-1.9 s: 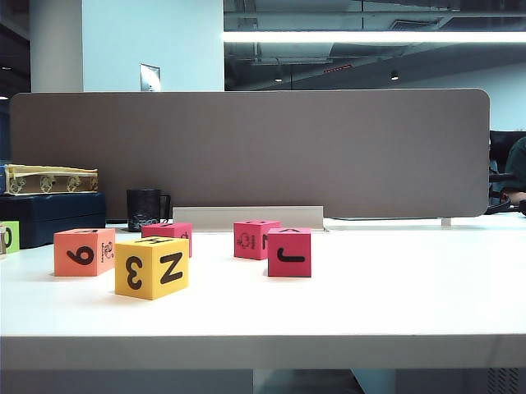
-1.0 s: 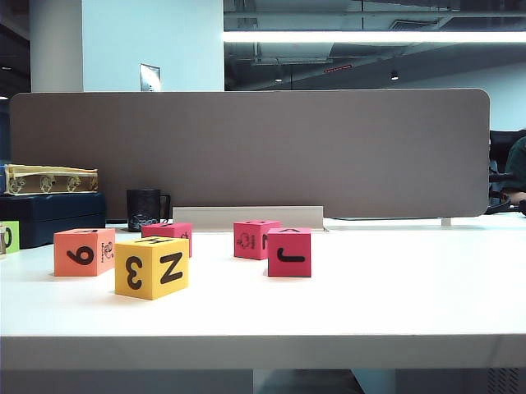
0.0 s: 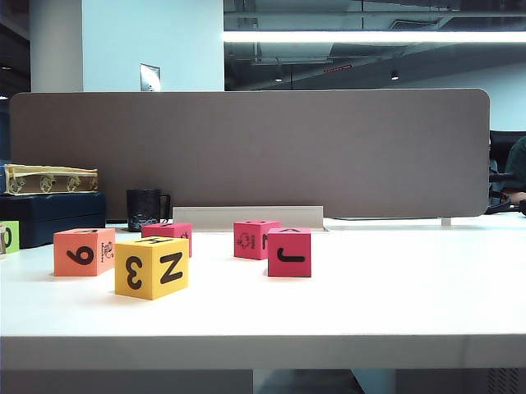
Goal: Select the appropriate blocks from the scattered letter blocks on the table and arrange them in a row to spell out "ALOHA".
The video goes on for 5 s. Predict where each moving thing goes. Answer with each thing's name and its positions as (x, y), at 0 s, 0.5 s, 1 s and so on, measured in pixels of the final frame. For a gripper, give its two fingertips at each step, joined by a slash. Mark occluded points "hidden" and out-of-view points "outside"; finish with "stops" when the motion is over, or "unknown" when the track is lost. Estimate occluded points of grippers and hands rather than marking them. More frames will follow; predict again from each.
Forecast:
pink block with T: (167, 242) (167, 242) (167, 242) (167, 242) (167, 242) (167, 242) (167, 242) (167, 242) (167, 242) (157, 224) (152, 225)
robot's left gripper: outside outside outside (23, 46)/(25, 44) (108, 94)/(111, 93) (153, 151)/(155, 150) (156, 188)/(181, 183) (147, 222)/(187, 219) (149, 237)/(187, 234) (141, 232)/(173, 230) (132, 224)/(167, 220)
robot's right gripper: outside outside outside (421, 26)/(421, 26) outside (361, 60)/(361, 60) (365, 68)/(365, 68) (377, 75)/(377, 75) stops

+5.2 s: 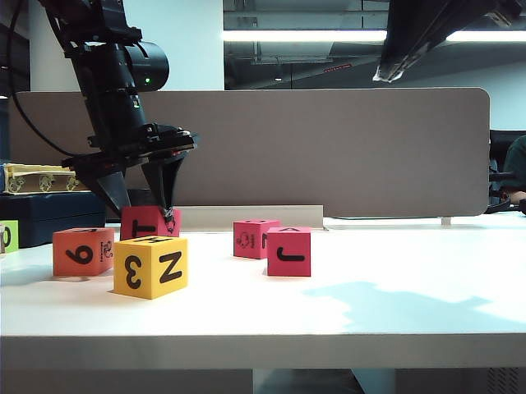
pink block with T: (150, 227) (145, 228) (141, 249) stops
pink block with rabbit: (256, 239) (256, 239) (256, 239) (256, 239) (256, 239) (256, 238) (257, 235) (273, 234) (297, 239) (298, 239) (286, 233)
robot's left gripper: (134, 224)/(169, 220) (130, 222)/(165, 220) (126, 222)/(168, 220) (170, 204)/(208, 200) (215, 207)/(249, 205) (236, 215)/(270, 212) (238, 221)/(276, 219) (249, 227)/(287, 227) (258, 190)/(294, 189) (292, 215)/(334, 211) (283, 212)/(330, 211)
robot's right gripper: (387, 79)/(387, 79) (388, 79)/(388, 79) (388, 79)/(388, 79) (387, 79)/(387, 79) (385, 68)/(385, 68) (383, 35)/(383, 35) (383, 35)/(383, 35) (384, 35)/(384, 35) (384, 35)/(384, 35) (384, 36)/(384, 36) (390, 39)/(390, 39)

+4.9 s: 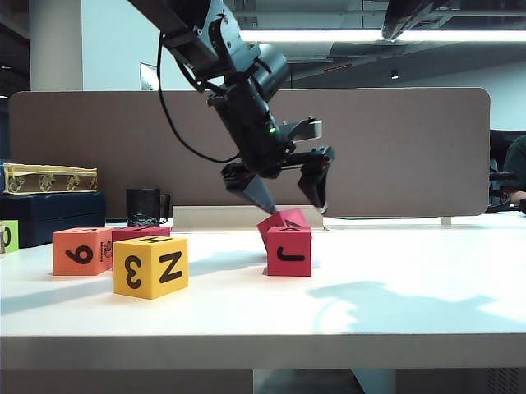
pink block with rabbit: (285, 232) (291, 238) (293, 240) (293, 240) (293, 240) (293, 239) (270, 236) (251, 241) (234, 246) (202, 246) (190, 248)
robot's left gripper: (277, 213)/(325, 213) (289, 211)/(337, 211) (262, 216)/(307, 220) (271, 219)/(312, 220) (272, 226)/(312, 228) (278, 225)/(306, 226) (259, 224)/(286, 226) (236, 223)/(259, 225) (216, 227)/(239, 231) (181, 227)/(203, 235) (167, 230)/(203, 244)

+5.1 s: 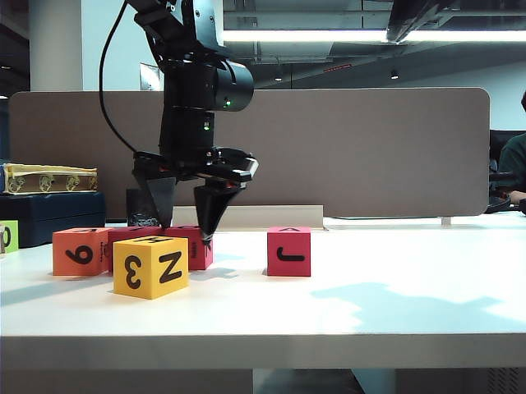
yellow block with 3 and Z: (151, 268) (151, 268) (151, 268) (151, 268) (151, 268) (151, 268) (151, 268) (155, 265) (176, 255) (212, 239) (233, 234)
robot's left gripper: (168, 229)/(205, 243) (182, 190)/(220, 202) (173, 176)/(218, 170) (208, 88)/(240, 76) (144, 148)/(179, 141) (125, 214)/(175, 213) (128, 260)/(177, 262) (146, 254)/(182, 255) (164, 246)/(200, 244) (207, 226)/(235, 223) (227, 224)/(254, 221)
robot's right gripper: (395, 41)/(395, 41) (395, 41)/(395, 41) (394, 39)/(394, 39) (403, 6)/(403, 6) (404, 7)/(404, 7) (404, 7)/(404, 7) (401, 5)/(401, 5) (399, 4)/(399, 4) (399, 4)/(399, 4) (398, 9)/(398, 9) (401, 11)/(401, 11)

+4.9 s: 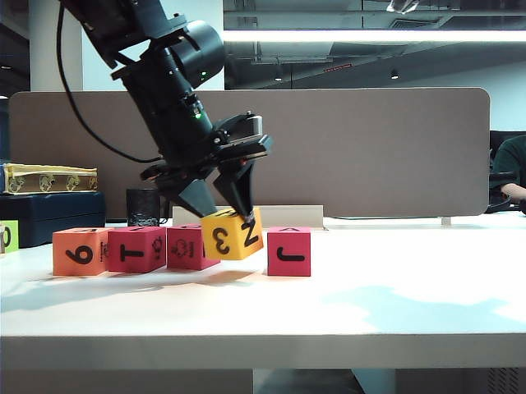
orange block with 9: (84, 252) (84, 252) (84, 252) (84, 252) (84, 252) (84, 252) (84, 252) (85, 252) (90, 251) (123, 250) (137, 249)
pink block with T: (137, 249) (137, 249) (137, 249) (137, 249) (137, 249) (137, 249) (137, 249) (138, 249) (140, 249) (169, 247) (182, 245)
pink block with rabbit: (194, 247) (194, 247) (194, 247) (194, 247) (194, 247) (194, 247) (194, 247) (194, 247) (194, 247) (213, 244) (224, 242)
yellow block with 3 and Z: (232, 233) (237, 239) (241, 250) (241, 250) (241, 250) (241, 250) (241, 250) (241, 250) (241, 250) (246, 248) (252, 246)
robot's left gripper: (223, 226)/(250, 223) (228, 228)/(256, 225) (224, 224)/(265, 221) (188, 154)/(234, 158) (86, 155)/(91, 155) (45, 196)/(47, 196) (35, 221)/(38, 222) (43, 244)/(45, 244) (65, 247)/(67, 247) (107, 253)/(109, 253) (88, 248)/(90, 249)
robot's right gripper: (401, 11)/(401, 11) (402, 11)/(402, 11) (402, 11)/(402, 11) (376, 75)/(376, 75) (364, 167)/(364, 167) (347, 206)/(347, 206) (340, 225)/(340, 225) (334, 227)/(334, 227) (323, 250)/(323, 250) (316, 251)/(316, 251) (318, 251)/(318, 251)

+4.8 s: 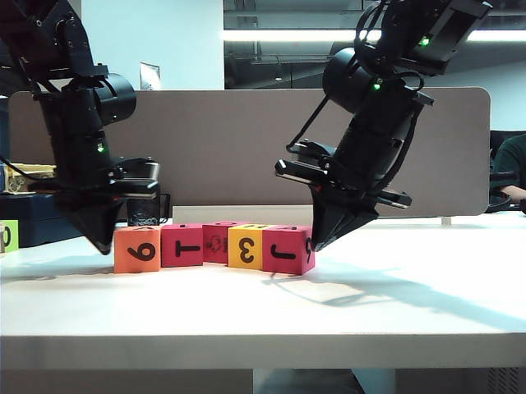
orange block with 9: (137, 249) (137, 249) (137, 249) (137, 249) (136, 249) (131, 250) (121, 250) (115, 250) stops
pink block with T: (182, 245) (182, 245) (182, 245) (182, 245) (179, 245) (175, 246) (168, 247) stops
pink block with rabbit: (224, 242) (224, 242) (224, 242) (224, 242) (223, 243) (220, 244) (214, 246) stops
pink block with J: (289, 250) (289, 250) (289, 250) (289, 250) (289, 250) (289, 250) (291, 250) (296, 250) (300, 250) stops
robot's left gripper: (107, 252)/(109, 252) (104, 204)/(106, 205) (174, 188)/(176, 187) (214, 211)/(216, 211) (240, 216)/(241, 216) (232, 225)/(233, 225) (225, 229)/(226, 228) (226, 227)/(228, 227) (207, 192)/(209, 192) (102, 201)/(104, 201) (98, 238)/(101, 238)
robot's right gripper: (317, 251)/(317, 251) (322, 208)/(322, 208) (312, 192)/(312, 192) (317, 112)/(317, 112) (330, 101)/(330, 101) (330, 102)/(330, 102) (330, 102)/(330, 102) (330, 102)/(330, 102) (331, 112)/(331, 112) (331, 219)/(331, 219) (335, 226)/(335, 226)

